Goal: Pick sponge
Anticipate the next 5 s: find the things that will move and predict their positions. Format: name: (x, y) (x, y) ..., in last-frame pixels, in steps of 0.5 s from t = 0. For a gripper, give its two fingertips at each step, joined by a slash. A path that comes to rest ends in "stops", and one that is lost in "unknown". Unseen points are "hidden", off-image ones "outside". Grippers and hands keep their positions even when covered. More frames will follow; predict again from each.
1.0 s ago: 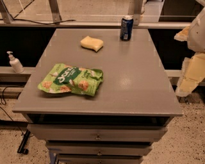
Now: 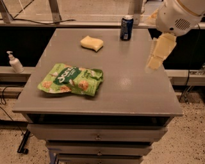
yellow sponge: (92, 44) (92, 44) (92, 44) (92, 44) (92, 44) (92, 44) (92, 44) (92, 43) (91, 43) (92, 40) (92, 33)
robot gripper with yellow fingers: (149, 70)/(145, 22) (129, 63)/(126, 18) (126, 62)/(125, 18) (109, 68)/(121, 30) (99, 61)/(117, 30) (92, 51)/(114, 28) (90, 44)/(112, 29) (91, 46)/(107, 34) (92, 47)/(103, 39) (94, 45)/(102, 38) (95, 37)/(102, 30)

